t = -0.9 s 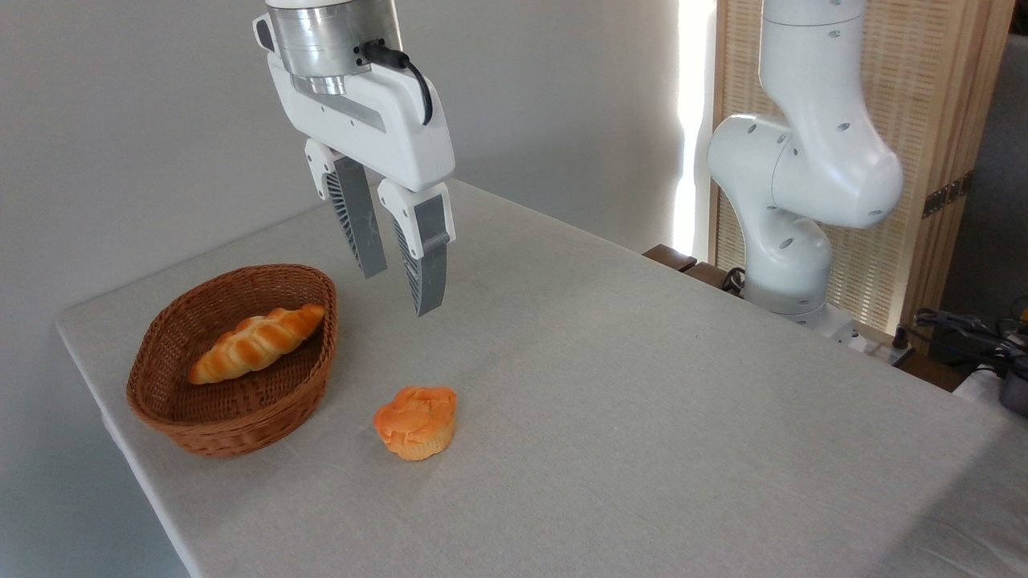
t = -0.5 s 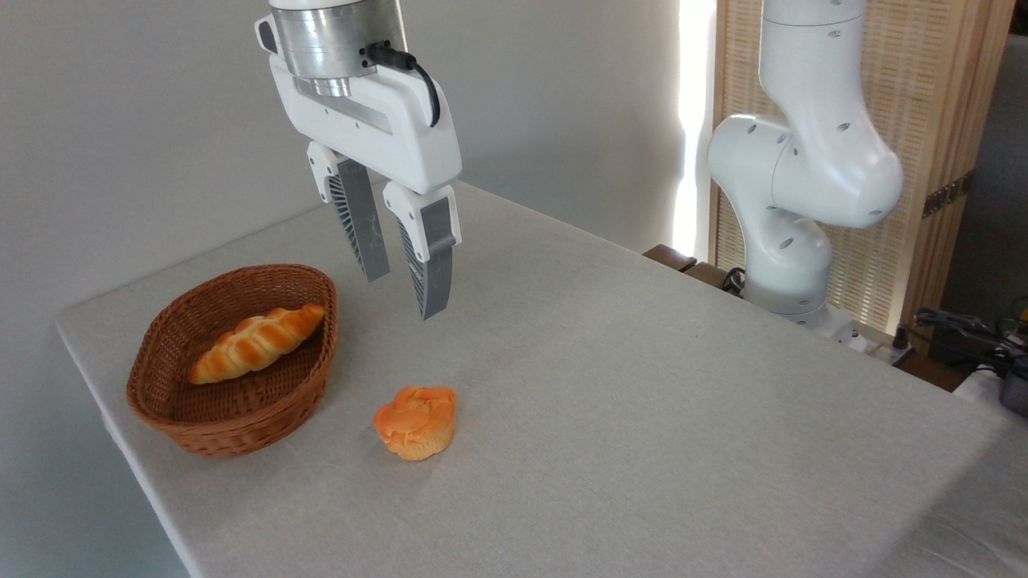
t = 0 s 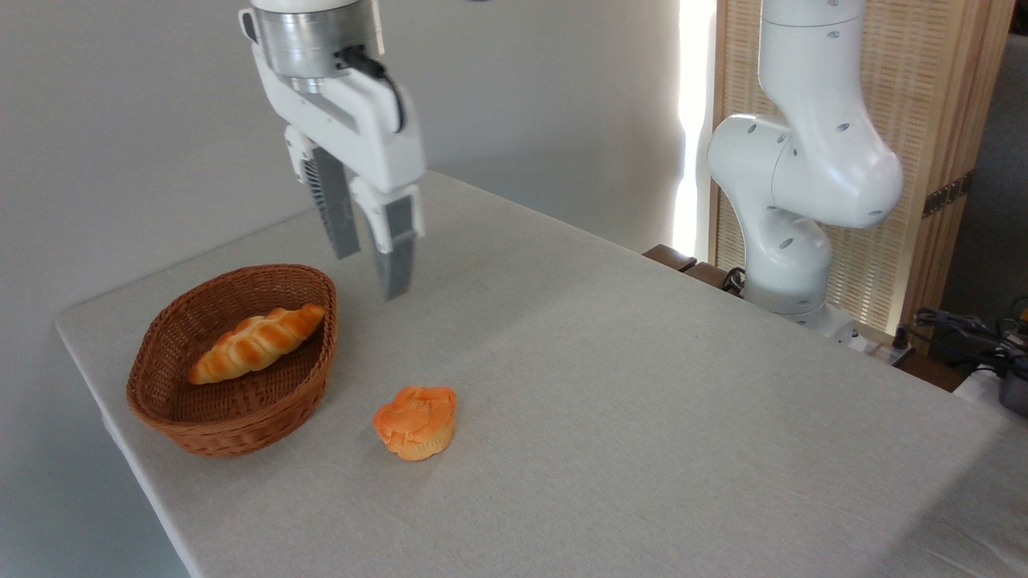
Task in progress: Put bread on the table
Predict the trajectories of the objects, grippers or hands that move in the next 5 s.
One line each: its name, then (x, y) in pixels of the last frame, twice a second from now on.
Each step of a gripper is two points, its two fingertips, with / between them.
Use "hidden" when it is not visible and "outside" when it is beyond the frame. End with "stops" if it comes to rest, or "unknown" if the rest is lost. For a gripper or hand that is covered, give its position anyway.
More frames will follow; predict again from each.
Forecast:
golden croissant bread: (255, 344) (255, 344) (255, 344) (255, 345) (254, 346) (249, 335) (316, 295) (424, 300) (465, 327) (472, 340) (472, 344)
robot gripper: (345, 255)/(395, 295) (252, 281)/(278, 324) (252, 307)/(276, 348) (252, 328)/(274, 367) (252, 333)/(269, 361) (246, 323)/(261, 345) (311, 286)/(324, 307) (421, 293)/(425, 315) (440, 292)/(442, 328) (409, 279)/(417, 318) (380, 272)/(413, 312)

